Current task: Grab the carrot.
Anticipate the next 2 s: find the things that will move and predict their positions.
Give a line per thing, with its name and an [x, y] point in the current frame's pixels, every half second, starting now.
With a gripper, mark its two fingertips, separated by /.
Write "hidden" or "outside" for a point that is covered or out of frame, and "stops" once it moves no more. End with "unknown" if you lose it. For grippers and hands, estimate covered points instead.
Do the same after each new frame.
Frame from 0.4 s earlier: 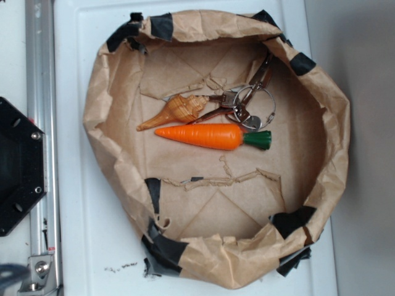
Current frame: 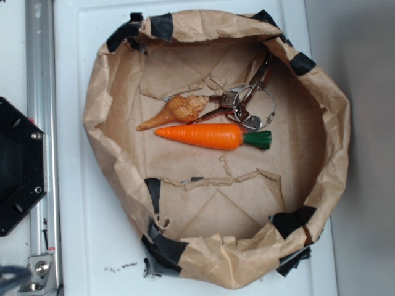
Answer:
black robot gripper: outside [196, 86]/[175, 141] [220, 95]/[202, 150] [229, 102]/[216, 157] [224, 106]/[217, 161]

